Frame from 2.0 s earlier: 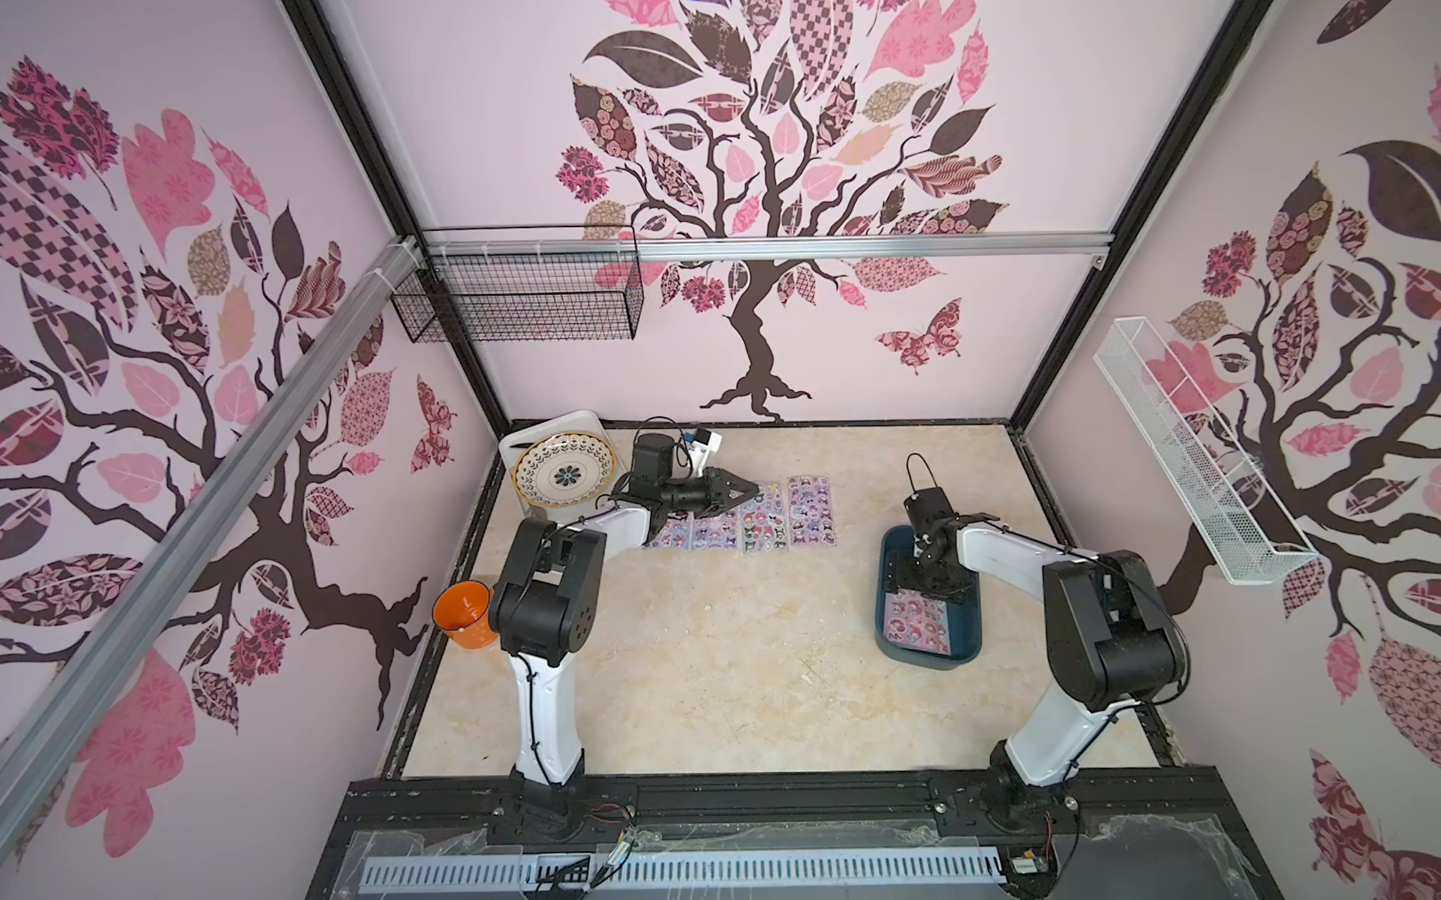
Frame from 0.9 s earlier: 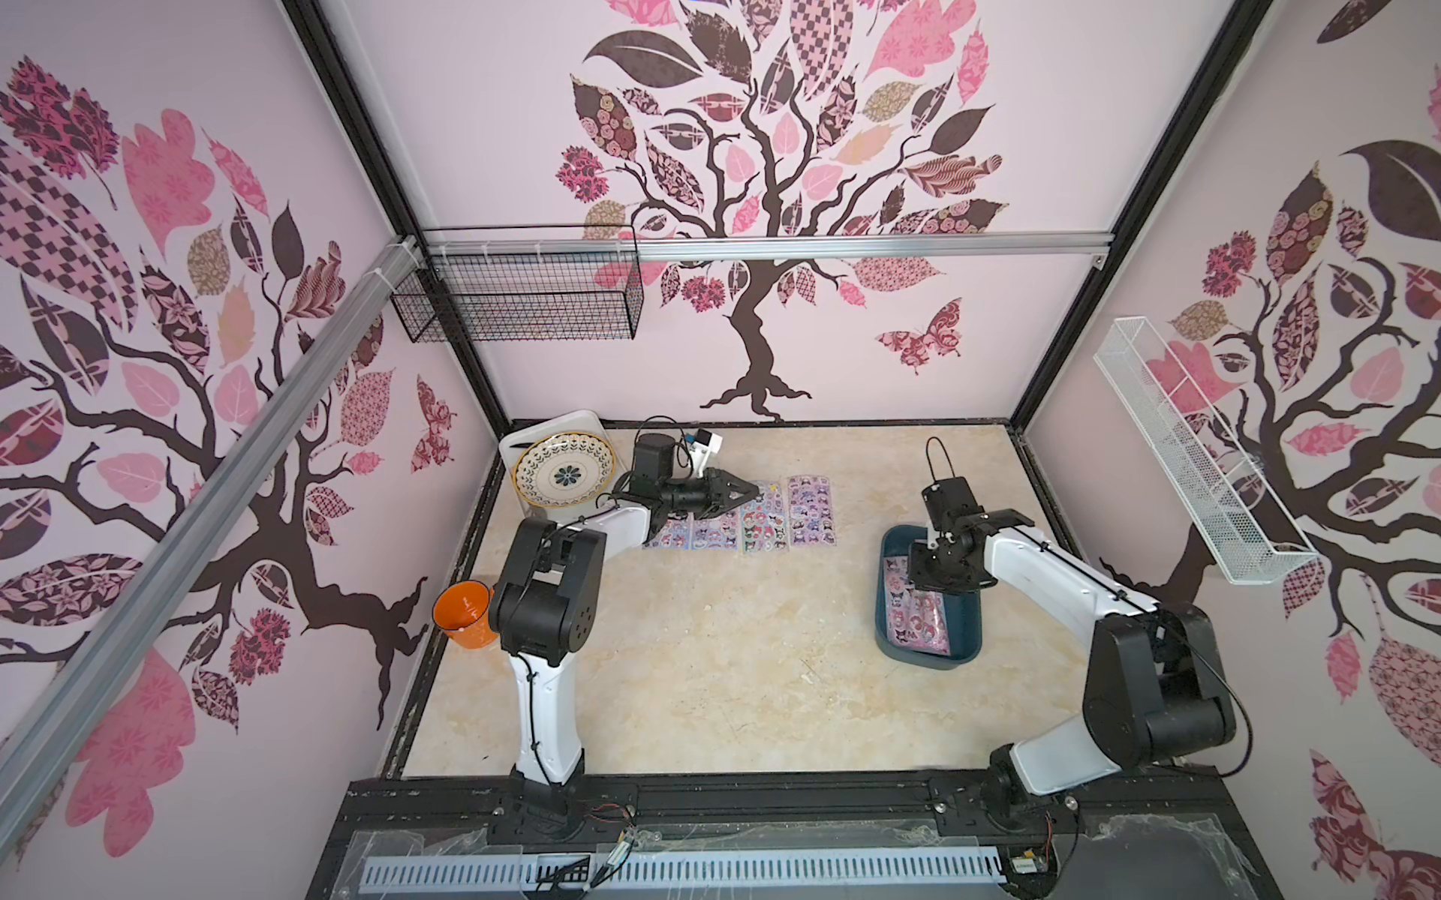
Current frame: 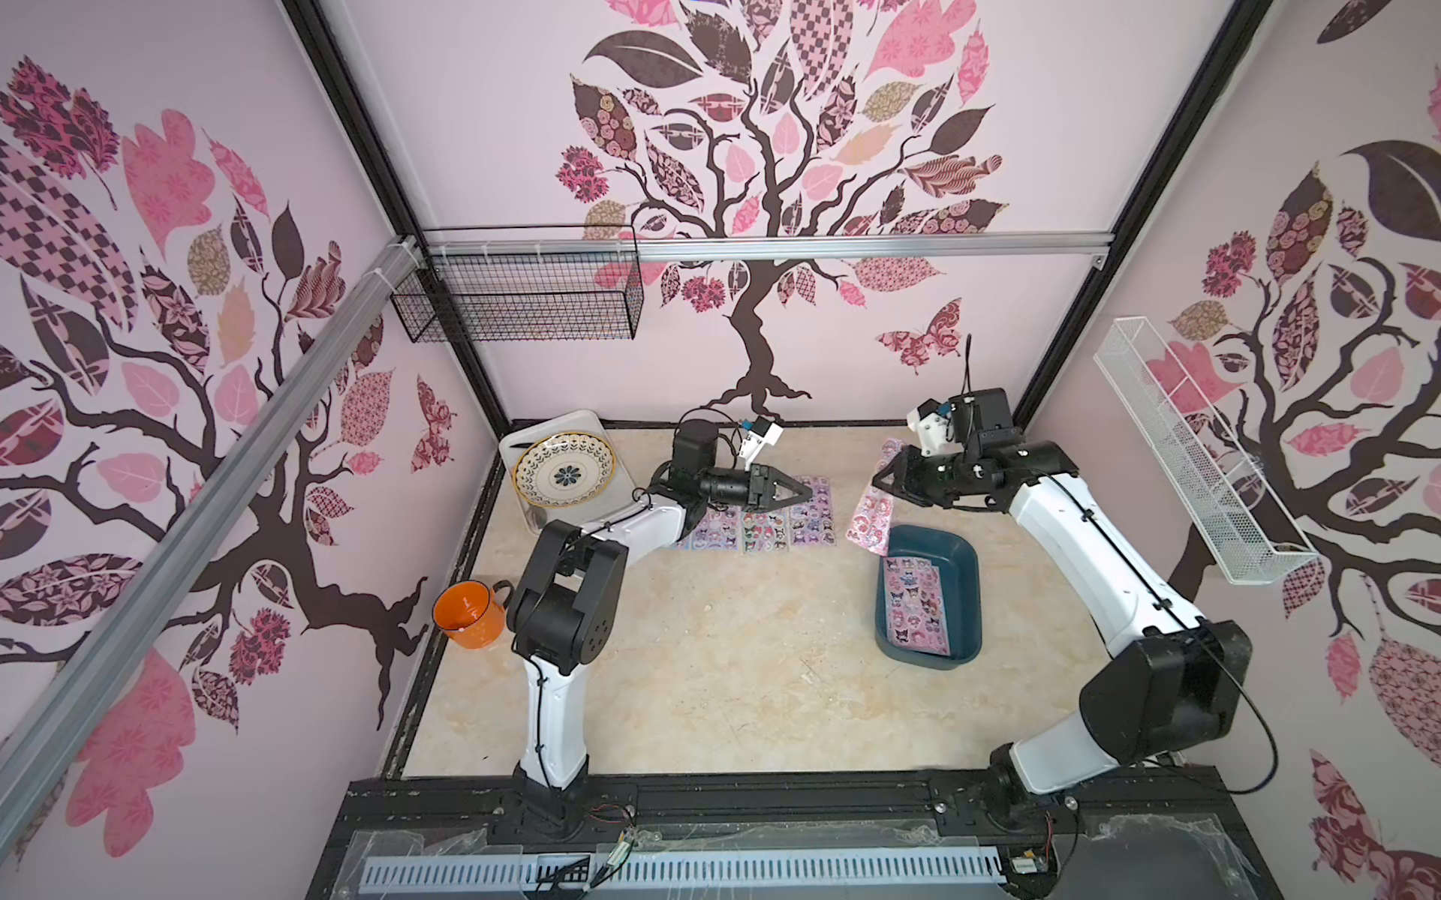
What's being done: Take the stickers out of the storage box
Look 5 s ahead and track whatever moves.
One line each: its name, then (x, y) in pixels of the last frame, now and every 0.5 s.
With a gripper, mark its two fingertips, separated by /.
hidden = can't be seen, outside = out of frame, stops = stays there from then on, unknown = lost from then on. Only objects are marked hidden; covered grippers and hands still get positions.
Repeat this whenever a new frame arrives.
pink sticker sheet: (876, 497) (851, 495) (846, 488) (840, 489) (829, 487) (808, 466) (796, 454) (800, 451) (798, 450) (802, 454) (802, 461)
robot's left gripper: (807, 495)/(810, 493) (809, 488)/(811, 486) (817, 497)/(818, 494) (825, 502)/(827, 498) (831, 502)/(832, 502) (816, 493)/(816, 493) (795, 466)/(795, 466) (806, 470)/(807, 469) (790, 460)/(790, 460) (790, 468)/(790, 467) (792, 472)/(792, 472)
robot's right gripper: (874, 481)/(883, 485) (849, 480)/(855, 484) (843, 473)/(849, 478) (836, 475)/(843, 480) (831, 473)/(839, 480) (829, 470)/(849, 485) (822, 451)/(838, 474) (799, 449)/(810, 471) (799, 447)/(808, 468) (805, 460)/(811, 469) (810, 464)/(812, 465)

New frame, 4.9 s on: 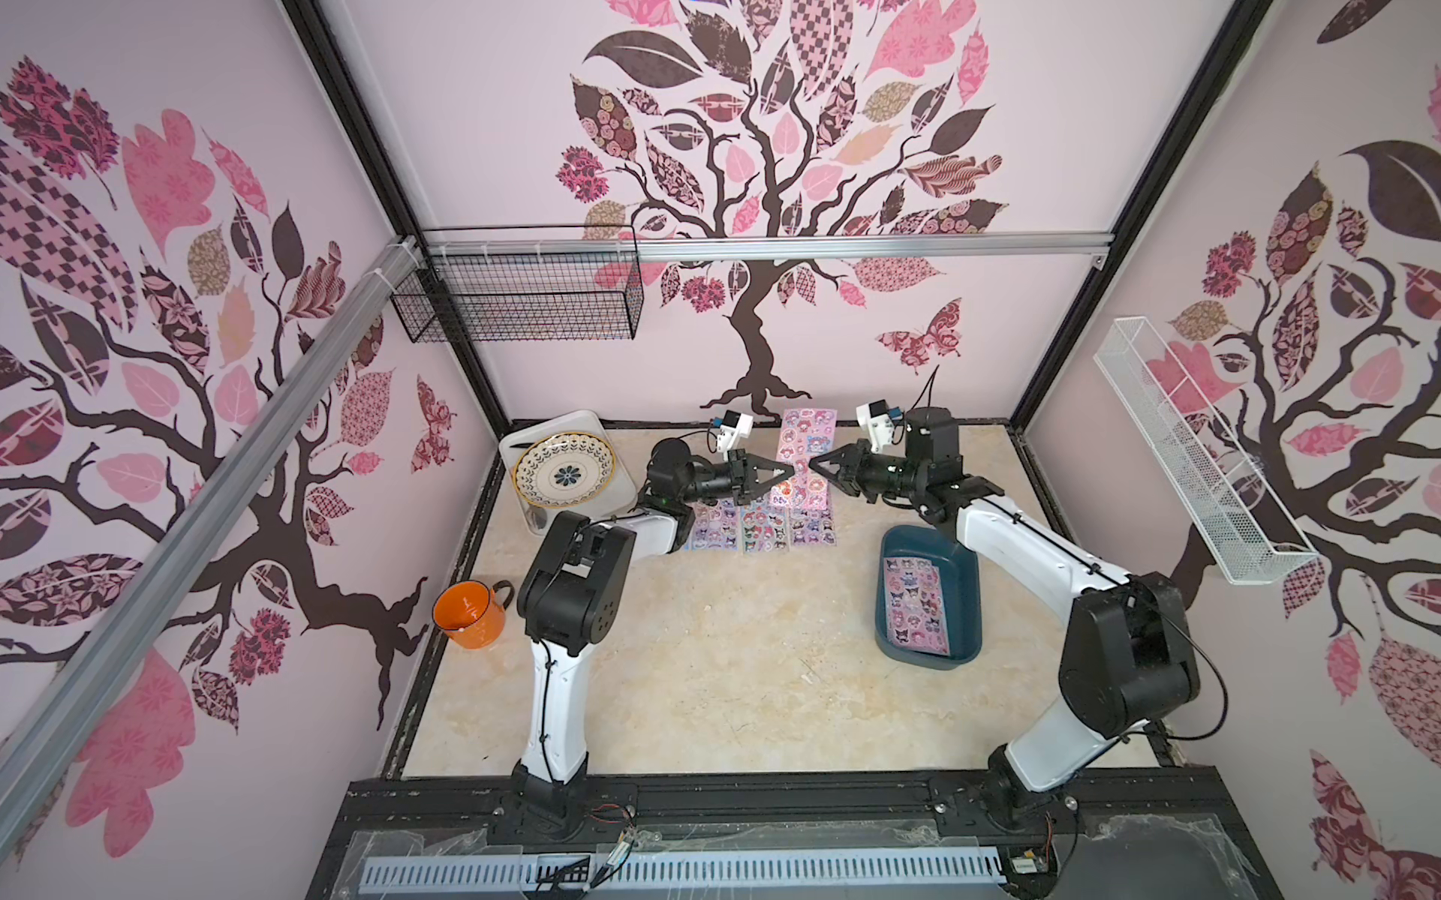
pink sticker sheet: (802, 459) (804, 470) (807, 477) (811, 475) (828, 480) (842, 487) (853, 496) stops
robot's right gripper: (809, 463)/(811, 465) (815, 476)/(817, 478) (815, 483)/(817, 484) (822, 480)/(825, 482) (838, 473)/(841, 474) (854, 480)/(855, 480) (870, 496)/(871, 496) (875, 499)/(875, 499) (872, 503)/(879, 507) stops

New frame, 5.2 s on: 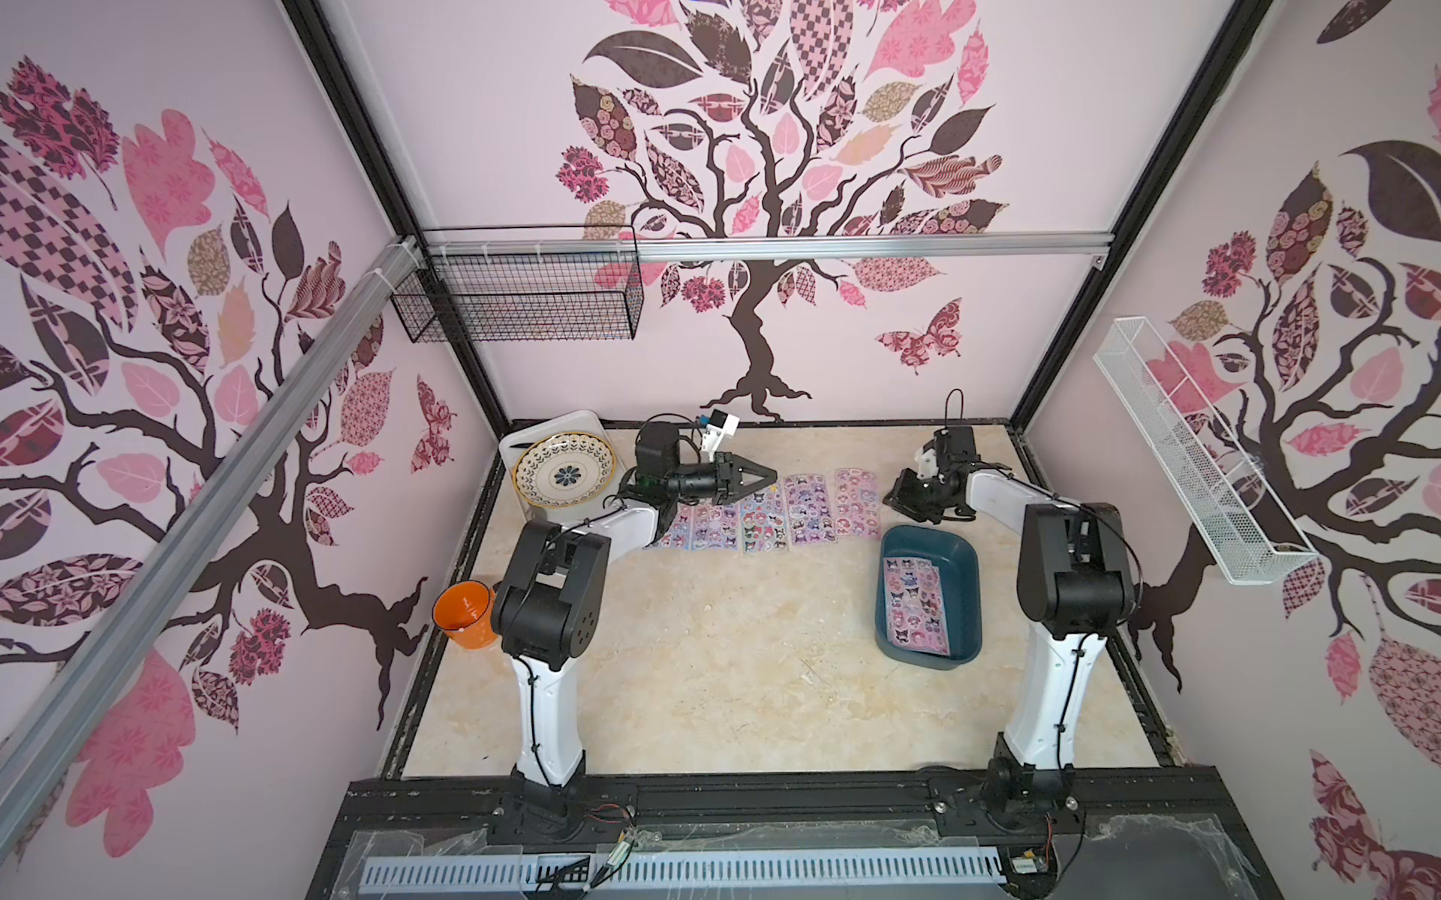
pink sticker sheet with dark characters: (914, 603) (914, 603) (914, 603) (914, 603) (914, 603) (913, 603) (915, 603) (922, 603) (930, 601) (919, 574) (886, 530)
robot's left gripper: (774, 477)/(776, 475) (774, 475)/(776, 473) (772, 482)/(773, 479) (758, 489)/(762, 487) (753, 493)/(757, 492) (753, 494)/(757, 492) (754, 493)/(758, 492) (754, 493)/(758, 491) (767, 491)/(771, 489) (796, 494)/(800, 493) (815, 493)/(818, 492)
robot's right gripper: (885, 499)/(895, 505) (895, 507)/(906, 513) (900, 519)/(914, 526) (897, 577)/(931, 589) (892, 584)/(941, 594) (894, 585)/(938, 591) (903, 585)/(930, 588) (909, 582)/(928, 584) (923, 569)/(937, 572) (921, 521)/(934, 525) (884, 479)/(893, 485)

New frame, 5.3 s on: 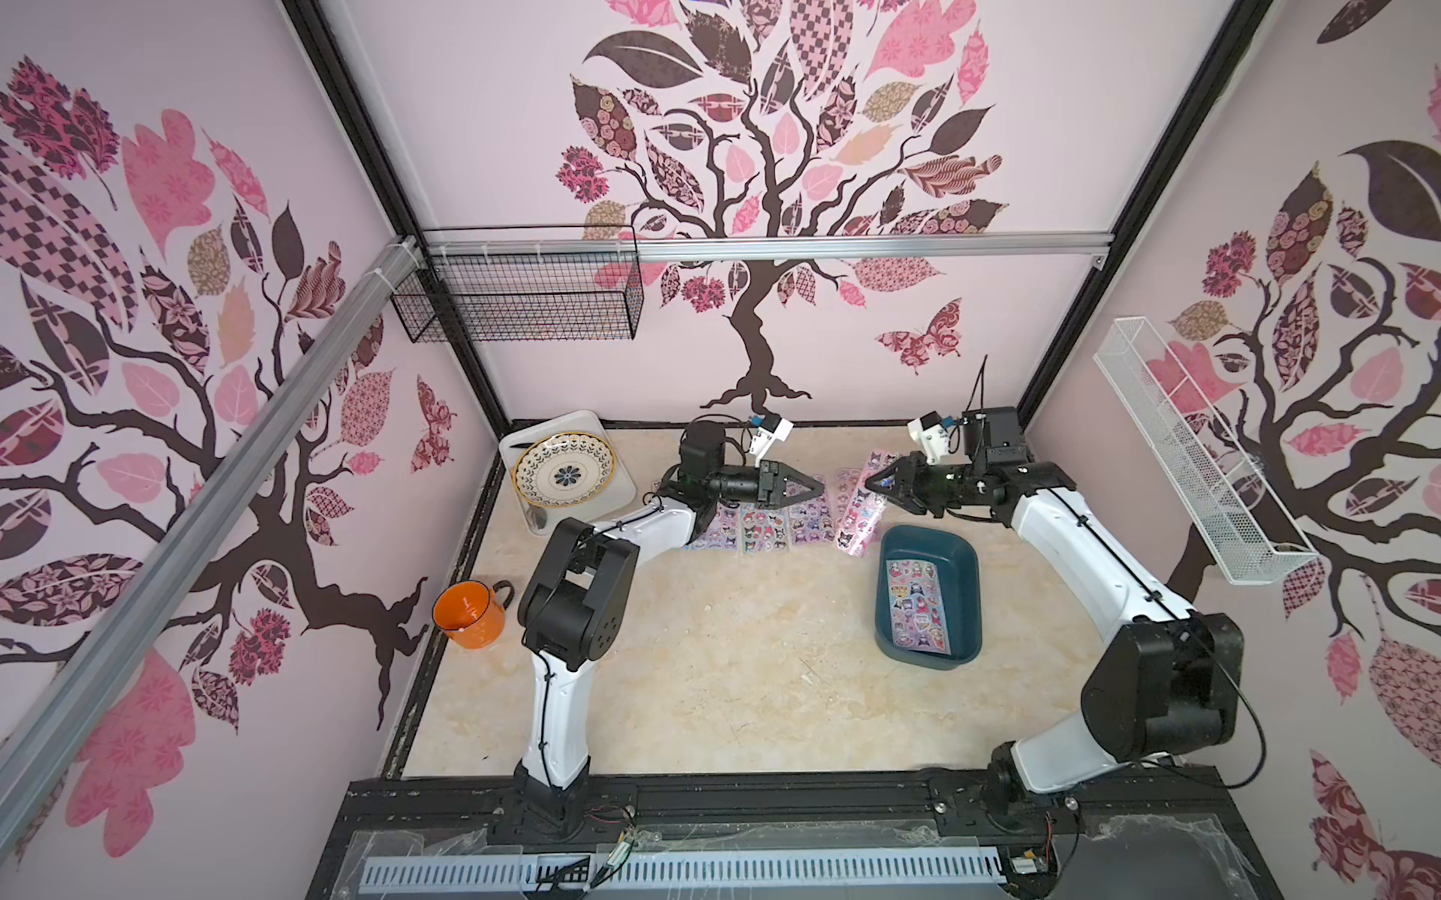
pink sticker sheet with dark characters: (867, 504) (846, 501) (842, 497) (831, 493) (820, 489) (811, 473) (807, 463) (811, 468) stops
robot's left gripper: (820, 491)/(822, 489) (824, 493)/(825, 491) (834, 500)/(835, 497) (834, 499)/(835, 499) (820, 493)/(820, 493) (799, 469)/(799, 469) (798, 464)/(798, 464) (791, 473)/(791, 473) stops
robot's right gripper: (864, 484)/(872, 490) (845, 481)/(852, 487) (843, 478)/(850, 484) (842, 473)/(851, 481) (842, 468)/(860, 485) (829, 448)/(839, 472) (807, 443)/(811, 465) (809, 443)/(814, 464) (812, 457)/(818, 468) (815, 467)/(817, 471) (815, 474)/(816, 475)

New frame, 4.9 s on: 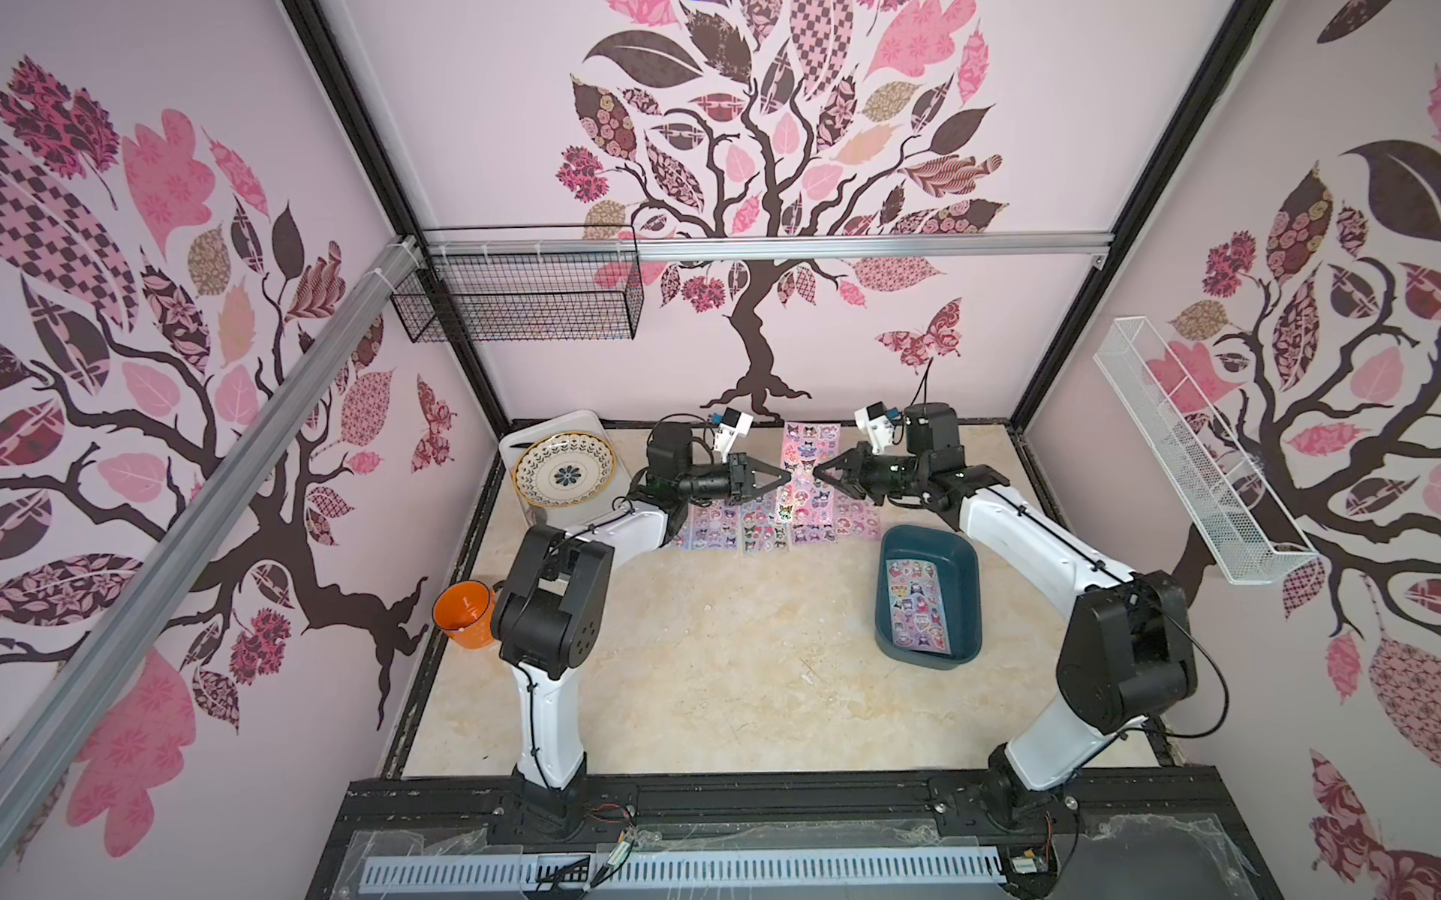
pink sticker sheet with dark characters: (808, 472) (806, 481) (802, 481) (818, 488) (763, 529) (729, 585) stops
robot's left gripper: (789, 478)/(789, 478) (788, 484)/(789, 484) (784, 486)/(784, 485) (775, 483)/(779, 480) (705, 475)/(710, 471) stops
robot's right gripper: (813, 472)/(814, 473) (813, 475)/(820, 480) (809, 472)/(816, 476) (811, 484)/(812, 484) (758, 517)/(759, 517) (728, 591)/(729, 591) (738, 595)/(739, 595) (738, 591)/(745, 592) (744, 589)/(755, 591) stops

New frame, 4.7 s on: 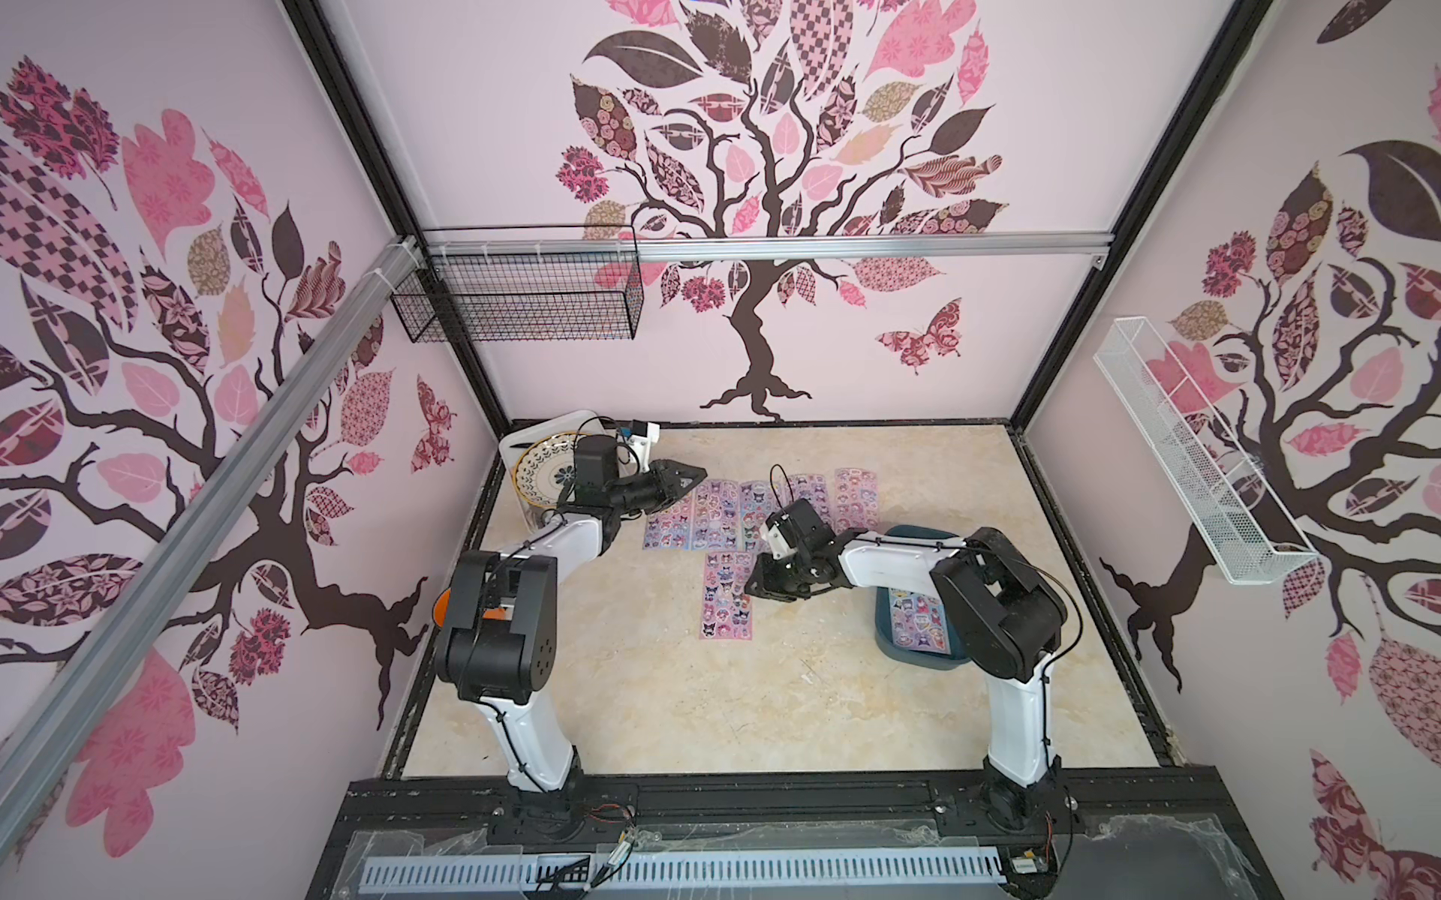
robot's left gripper: (702, 477)/(707, 473) (694, 488)/(701, 484) (657, 482)/(668, 479) (602, 508)/(645, 491) (613, 507)/(654, 487) (624, 500)/(664, 482) (639, 502)/(675, 486) (646, 498)/(682, 484) (658, 497)/(690, 484) (664, 493)/(695, 482) (686, 491)/(714, 483)
robot's right gripper: (747, 590)/(758, 592) (760, 594)/(772, 595) (799, 576)/(811, 579) (877, 567)/(895, 573) (900, 586)/(942, 597) (893, 591)/(944, 600) (895, 589)/(942, 595) (901, 590)/(937, 594) (909, 591)/(936, 595) (915, 583)/(939, 586) (925, 574)/(940, 577)

